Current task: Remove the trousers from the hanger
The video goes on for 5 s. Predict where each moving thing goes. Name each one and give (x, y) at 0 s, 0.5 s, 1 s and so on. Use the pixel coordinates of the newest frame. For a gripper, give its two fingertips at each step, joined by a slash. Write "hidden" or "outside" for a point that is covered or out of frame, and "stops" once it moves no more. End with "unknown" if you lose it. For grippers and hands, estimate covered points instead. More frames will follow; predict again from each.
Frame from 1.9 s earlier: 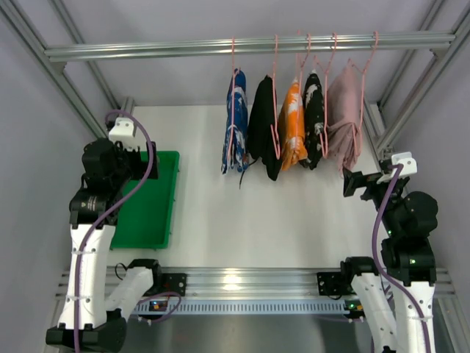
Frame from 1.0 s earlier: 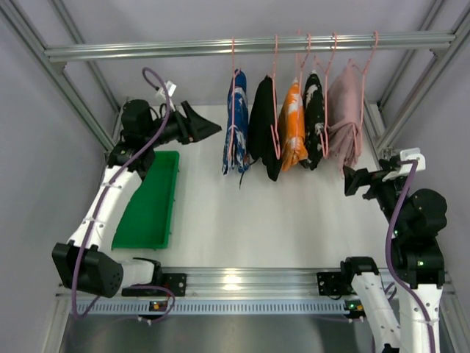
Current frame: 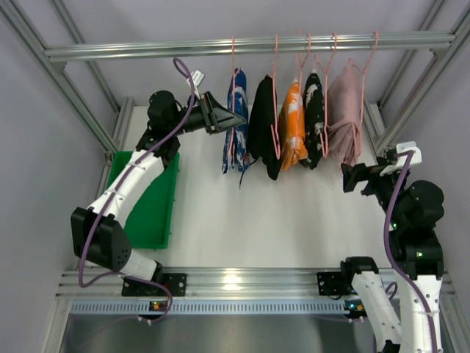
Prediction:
blue patterned trousers: (236, 124) (239, 125) (234, 110) (231, 113) (217, 124) (210, 132) (201, 129) (211, 130) (210, 141) (214, 131) (215, 121)
pink wire hanger: (233, 107) (235, 105) (231, 93) (221, 98) (208, 120) (198, 126) (194, 126) (197, 126) (199, 132) (200, 118) (203, 101)
robot's left gripper: (245, 121)/(246, 120) (246, 119)/(246, 119) (244, 108)/(244, 108) (233, 117)/(233, 117) (222, 145)/(222, 145) (209, 146)/(209, 146) (208, 147)/(208, 147) (208, 146)/(208, 146) (169, 131)/(190, 132) (163, 169)/(188, 175) (169, 156)/(194, 168)
robot's right gripper: (344, 162)/(377, 157) (342, 163)/(375, 157) (338, 164)/(369, 156) (335, 149)/(365, 139) (299, 121)/(317, 110) (220, 120)/(235, 113) (186, 114)/(197, 116) (177, 116)/(178, 117) (182, 119)/(182, 119) (182, 105)/(182, 105) (185, 88)/(185, 88)

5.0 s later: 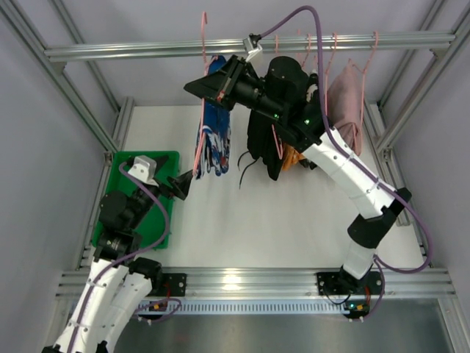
blue patterned trousers: (215, 121) (224, 129) (219, 127) (220, 128) (220, 131) (215, 130) stops
pink wire hanger: (203, 100) (203, 90) (202, 91) (201, 91) (197, 95) (195, 97) (194, 100) (194, 103) stops
robot's left gripper: (169, 156)/(194, 169) (179, 168)/(202, 184) (186, 163)/(208, 176) (183, 157)/(207, 168) (188, 158)/(212, 171) (182, 154)/(204, 164) (178, 154)/(202, 164) (181, 150)/(203, 159) stops
robot's right gripper: (185, 86)/(186, 87) (187, 76)/(187, 77) (185, 78)/(185, 78) (184, 78)/(185, 78) (181, 82)/(181, 83) (177, 88)/(177, 88) (177, 90)/(177, 90) (177, 93)/(177, 93) stops

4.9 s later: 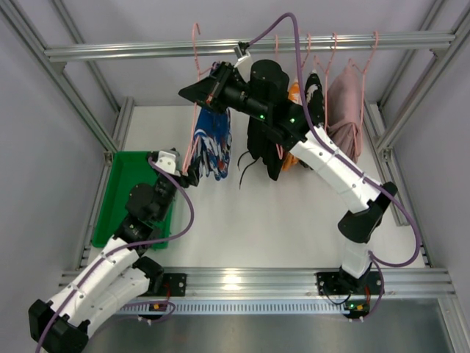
blue patterned trousers: (212, 130) (212, 129) (207, 130) (204, 132) (199, 130) (146, 146) (85, 170) (84, 179) (104, 191) (121, 204) (142, 200)
pink wire hanger: (196, 104) (196, 104) (204, 112) (216, 125) (224, 136) (224, 140) (224, 146) (222, 149) stops
robot's left gripper: (176, 149)/(200, 157) (180, 147)/(202, 153) (177, 131)/(179, 131) (179, 114)/(182, 114) (161, 83)/(163, 82) (101, 49)/(104, 49) outside (35, 145)/(39, 144) (35, 164)/(39, 163) (89, 164)/(92, 164) (134, 172)/(136, 171)
robot's right gripper: (180, 92)/(180, 92) (179, 93)/(179, 94) (194, 99)/(195, 99) (202, 124)/(203, 124) (213, 141)/(213, 141) (215, 156)/(215, 156) (216, 159)/(216, 159) (213, 155)/(213, 155) (211, 158)/(211, 158) stops

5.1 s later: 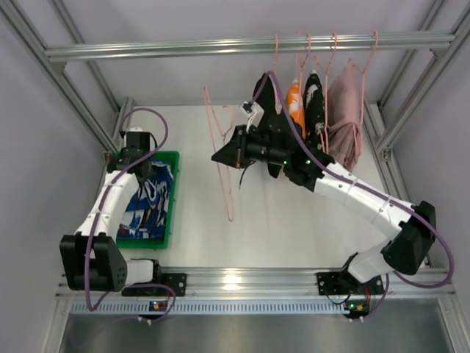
pink wire hanger: (221, 151) (246, 144) (274, 148) (245, 144) (226, 116) (225, 117) (226, 117) (228, 114) (224, 104) (231, 94) (235, 93)
robot's left gripper: (137, 176)/(145, 174) (140, 169)/(165, 163) (153, 154)/(177, 162) (156, 135)/(179, 148) (197, 126)/(215, 143) (216, 127)/(232, 139) (220, 137)/(228, 142) (226, 140)/(226, 140) (229, 125)/(230, 125) (238, 110)/(238, 110) (241, 108)/(242, 108)
robot's right gripper: (212, 157)/(213, 157) (237, 157)/(237, 157) (265, 165)/(265, 164) (237, 157)/(238, 157) (214, 114)/(214, 114) (213, 117)/(214, 117) (214, 117)/(214, 117) (209, 116)/(228, 119) (245, 127)/(268, 121) (267, 124)/(292, 118) (269, 124)/(294, 119)

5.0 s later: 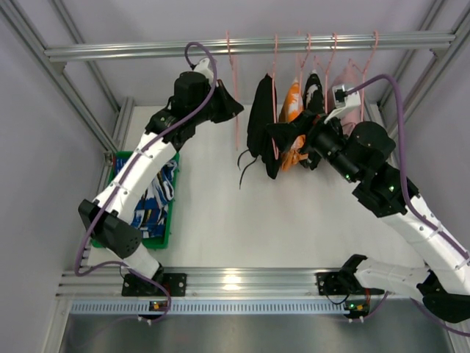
pink wire hanger: (235, 93) (234, 102) (235, 102) (236, 102) (230, 102) (236, 102) (229, 102) (233, 102) (232, 102) (228, 102) (235, 102)
black drawstring trousers: (264, 128) (264, 128) (264, 128) (264, 128) (264, 128) (264, 128) (264, 127) (263, 123) (266, 118) (271, 121) (272, 123)
pink plastic hanger: (274, 106) (274, 106) (274, 106) (274, 106) (274, 106) (274, 106) (273, 106) (275, 102) (279, 100) (288, 117) (294, 120)
robot's left gripper: (241, 108)/(242, 108) (228, 106)/(246, 102) (173, 105)/(204, 114) (137, 116)/(170, 120) (135, 117)/(168, 119) (138, 119)/(170, 121) (139, 119)/(171, 121) (139, 120)/(172, 122) (143, 119)/(175, 122) (159, 113)/(189, 120) (195, 100)/(223, 117)
robot's right gripper: (269, 124)/(294, 119) (270, 126)/(296, 121) (281, 120)/(304, 111) (271, 111)/(280, 115) (260, 104)/(265, 110) (259, 104)/(260, 107) (259, 105)/(259, 106) (260, 102)/(260, 102) (264, 99)/(264, 99) (274, 118)/(274, 118) (278, 123)/(278, 124)

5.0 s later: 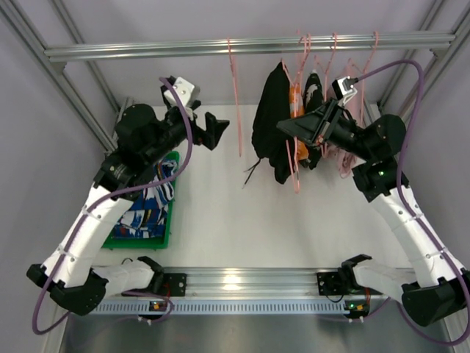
black drawstring trousers: (272, 123) (276, 120) (274, 121) (266, 130) (253, 150) (264, 142) (263, 124) (270, 122) stops
pink plastic hanger: (295, 121) (300, 118) (293, 109) (285, 112) (272, 132) (276, 127) (280, 108) (283, 104) stops
robot's left gripper: (202, 103)/(229, 121) (217, 110)/(245, 130) (201, 100)/(232, 115) (190, 95)/(223, 108) (182, 93)/(215, 105) (207, 131)/(233, 154) (243, 135)/(268, 158) (237, 117)/(268, 137) (244, 115)/(274, 135) (242, 111)/(273, 129) (244, 104)/(273, 119)
robot's right gripper: (278, 123)/(278, 123) (283, 121)/(283, 121) (276, 105)/(276, 105) (269, 120)/(269, 120) (252, 148)/(252, 148) (261, 127)/(261, 127) (263, 107)/(263, 107) (265, 102)/(265, 103) stops

